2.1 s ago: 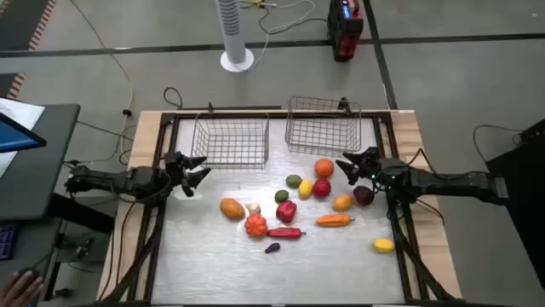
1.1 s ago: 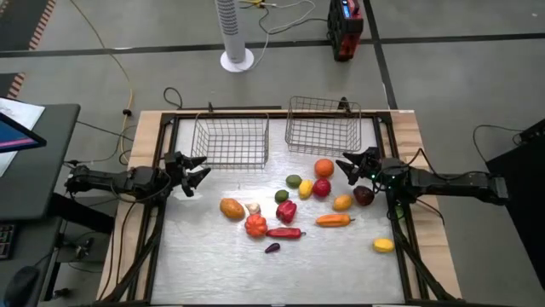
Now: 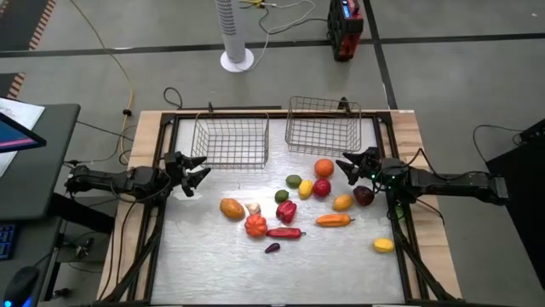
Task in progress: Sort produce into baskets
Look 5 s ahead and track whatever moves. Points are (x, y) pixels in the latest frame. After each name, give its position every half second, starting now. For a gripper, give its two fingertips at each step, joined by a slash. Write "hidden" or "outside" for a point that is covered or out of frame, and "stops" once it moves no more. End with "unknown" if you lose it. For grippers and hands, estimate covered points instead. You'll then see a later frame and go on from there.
brown potato: (232, 208) (232, 208) (232, 208) (232, 208) (232, 208) (232, 208) (232, 208) (230, 209) (233, 190) (228, 143) (237, 137)
robot's left gripper: (207, 159)/(211, 169) (207, 159)/(211, 169) (206, 157)/(210, 167) (206, 158)/(210, 168) (212, 169)/(213, 185) (228, 196)/(226, 212) (235, 203)/(232, 219) (232, 204)/(229, 217) (236, 186)/(234, 200) (226, 127)/(233, 140) (224, 126)/(233, 146)
robot's right gripper: (336, 161)/(343, 154) (336, 161)/(343, 154) (339, 153)/(346, 149) (334, 165)/(337, 159) (329, 177)/(330, 165) (298, 185)/(303, 170) (294, 191)/(299, 175) stops

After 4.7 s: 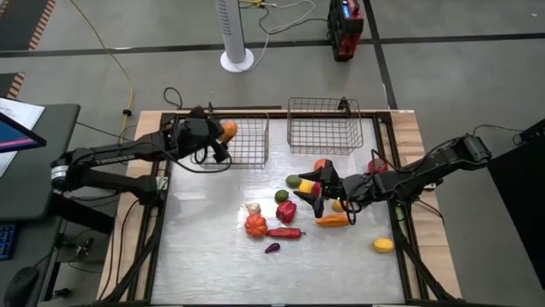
brown potato: (227, 131) (244, 140) (251, 143) stops
ribbed orange-red tomato: (255, 225) (255, 225) (255, 225) (254, 224) (251, 216) (236, 166) (231, 138) (233, 143) stops
white garlic bulb: (253, 208) (253, 208) (253, 208) (253, 208) hidden (252, 206) (252, 206) (252, 206) hidden (253, 190) (245, 182)
robot's left gripper: (222, 120)/(232, 135) (234, 160)/(237, 181) (252, 214)/(248, 237) (260, 217)/(253, 238) (255, 214)/(250, 231) (238, 155)/(243, 173) (224, 127)/(234, 148) (254, 183)/(252, 206) (256, 199)/(252, 217) (255, 196)/(253, 206) (244, 151)/(246, 161)

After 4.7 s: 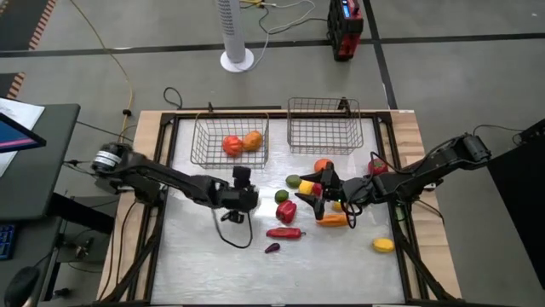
white garlic bulb: (253, 190) (239, 177) (225, 163) (214, 153) (214, 153) (214, 153) (214, 153) (214, 153) (214, 153) hidden (214, 153)
red bell pepper: (286, 211) (286, 211) (286, 211) (286, 211) (286, 211) (286, 211) (286, 211) (284, 205) (263, 173) (237, 152) (247, 158)
robot's left gripper: (254, 188)/(253, 196) (232, 131)/(236, 142) (234, 138)/(239, 156) (258, 204)/(255, 219) (279, 216)/(275, 225) (281, 217)/(278, 222) (281, 216)/(280, 219) (281, 215)/(281, 215) (256, 169)/(256, 169) (233, 138)/(238, 150) (267, 207)/(263, 221)

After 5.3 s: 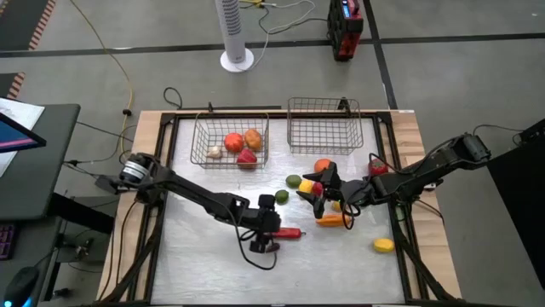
long red chili pepper: (285, 233) (285, 233) (279, 225) (249, 160) (233, 155) stops
robot's left gripper: (280, 220)/(277, 235) (285, 225)/(283, 240) (280, 224)/(279, 228) (249, 159)/(251, 165) (226, 129)/(233, 142) (264, 187)/(263, 203) (272, 200)/(271, 215) (244, 192)/(245, 208) (239, 188)/(240, 204) (233, 171)/(237, 187) (230, 144)/(236, 160)
robot's right gripper: (296, 192)/(303, 176) (297, 193)/(303, 178) (297, 192)/(303, 177) (297, 189)/(305, 174) (297, 189)/(305, 174) (299, 195)/(306, 180) (295, 202)/(302, 187) (274, 209)/(277, 189) (281, 206)/(282, 190) (283, 194)/(284, 182) (300, 139)/(308, 128)

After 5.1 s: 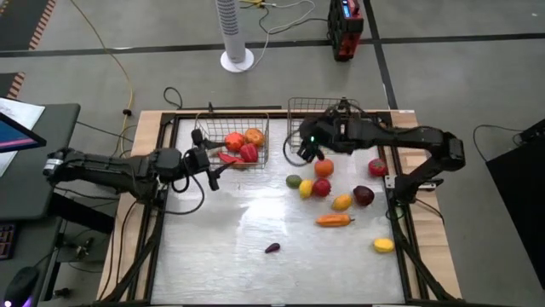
green lime: (294, 181) hidden hidden hidden hidden hidden hidden hidden hidden (307, 183) (307, 183)
yellow lemon: (306, 188) (306, 188) (306, 188) (306, 190) (306, 190) (308, 197) stops
robot's left gripper: (230, 144)/(236, 160) (223, 142)/(229, 157) (226, 149)/(230, 164) stops
robot's right gripper: (303, 137)/(312, 125) (289, 173)/(296, 158) (287, 187)/(293, 174) (290, 186)/(296, 174) (289, 183)/(292, 178) (289, 186)/(291, 180) (302, 190)/(311, 179) (317, 198)/(324, 185) (321, 197)/(331, 187) (317, 195)/(326, 184) (312, 192)/(320, 180)

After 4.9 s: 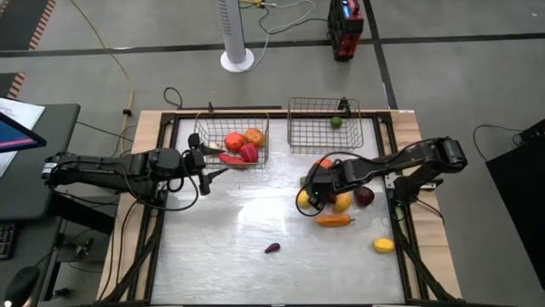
red apple: (329, 194) (330, 194) hidden hidden hidden hidden hidden hidden (303, 142) (315, 129) (317, 130)
robot's right gripper: (314, 193)/(323, 181) (297, 193)/(303, 179) (309, 198)/(316, 180) (324, 201)/(333, 183) (322, 202)/(329, 187) (307, 155)/(317, 138) (313, 140)/(326, 125) (311, 138)/(323, 123) (314, 133)/(328, 118) (321, 174)/(332, 155) (321, 226)/(327, 207)

